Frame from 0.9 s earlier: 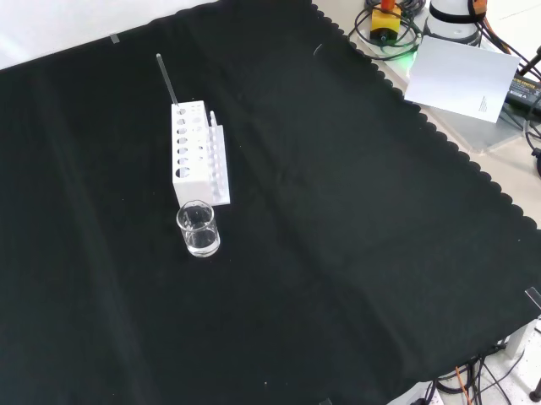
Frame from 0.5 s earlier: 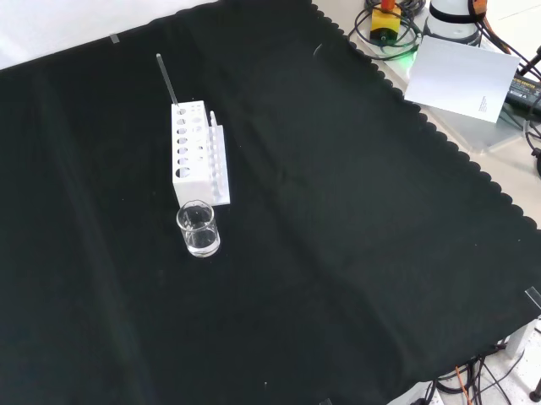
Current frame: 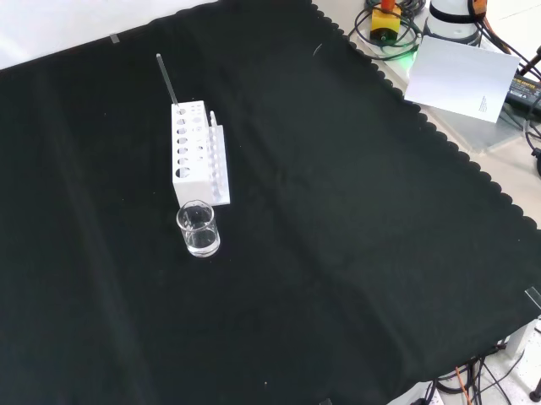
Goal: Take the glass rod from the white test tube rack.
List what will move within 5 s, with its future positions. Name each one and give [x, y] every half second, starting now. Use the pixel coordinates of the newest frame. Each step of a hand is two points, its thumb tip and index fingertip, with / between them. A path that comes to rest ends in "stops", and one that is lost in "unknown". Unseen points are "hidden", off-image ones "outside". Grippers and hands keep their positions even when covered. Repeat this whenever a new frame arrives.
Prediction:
white five-fingered robot hand: outside outside outside outside outside outside outside [171, 12]/[109, 2] [168, 24]/[110, 16] [171, 42]/[122, 38] [172, 55]/[129, 53]

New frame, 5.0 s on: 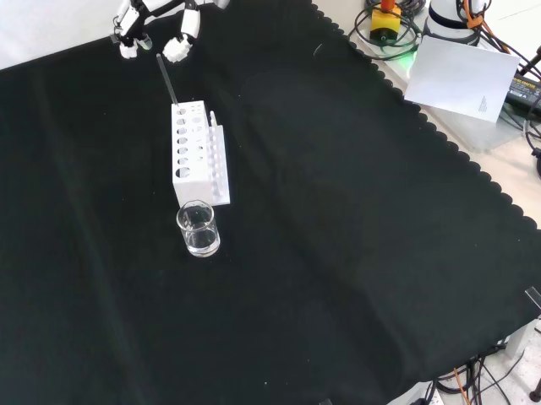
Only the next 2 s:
glass rod: [172, 92] [172, 92] [172, 92] [172, 92] [169, 78]
white five-fingered robot hand: [172, 55]/[129, 53] [174, 60]/[139, 58] [175, 63]/[145, 62] [170, 65]/[153, 64] [168, 49]/[153, 47]

